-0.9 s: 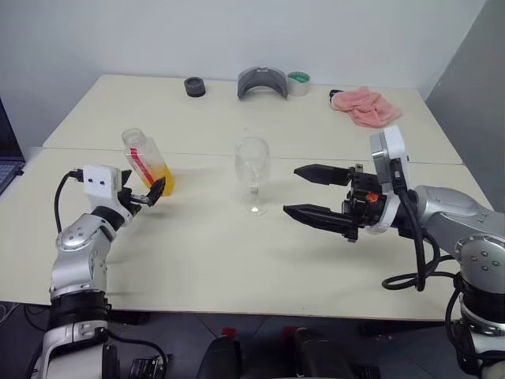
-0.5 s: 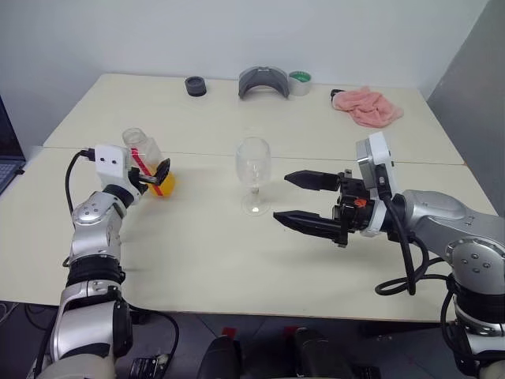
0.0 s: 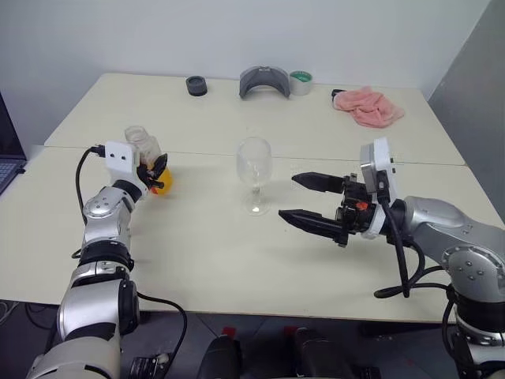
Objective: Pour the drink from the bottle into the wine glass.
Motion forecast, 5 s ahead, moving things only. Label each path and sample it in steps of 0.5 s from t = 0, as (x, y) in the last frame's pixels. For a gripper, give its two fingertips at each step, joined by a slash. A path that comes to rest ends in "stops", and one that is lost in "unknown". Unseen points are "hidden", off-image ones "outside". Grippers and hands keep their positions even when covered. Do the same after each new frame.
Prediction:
clear bottle with red stripe: (149, 161) (165, 140) (196, 107) (219, 103) (225, 100) (226, 102) (226, 102) (227, 97) (226, 96) (227, 95) (227, 85)
left gripper: (137, 152)/(166, 153) (154, 133)/(182, 137) (200, 92)/(223, 111) (226, 107)/(235, 87) (232, 110)/(245, 89) (233, 110)/(247, 91) (233, 109)/(248, 90) (234, 105)/(248, 83) (234, 105)/(247, 84) (234, 103)/(249, 81) (234, 95)/(249, 74)
right gripper: (291, 178)/(279, 212) (303, 147)/(281, 178) (301, 143)/(275, 174) stops

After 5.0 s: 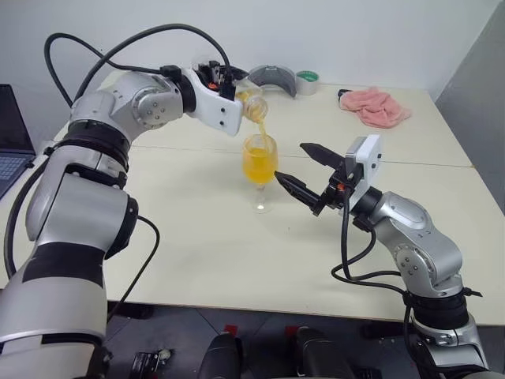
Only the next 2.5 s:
clear bottle with red stripe: (227, 85) (215, 63) (163, 115) (172, 158) (174, 163) (174, 163)
left gripper: (234, 95)/(249, 74) (219, 49)/(241, 71) (151, 109)/(181, 108) (158, 150)/(188, 149) (160, 163)/(195, 164) (154, 182)/(190, 184)
right gripper: (300, 144)/(275, 172) (299, 146)/(274, 174) (301, 181)/(286, 220) (301, 186)/(287, 223) (303, 187)/(288, 222) (318, 203)/(300, 233)

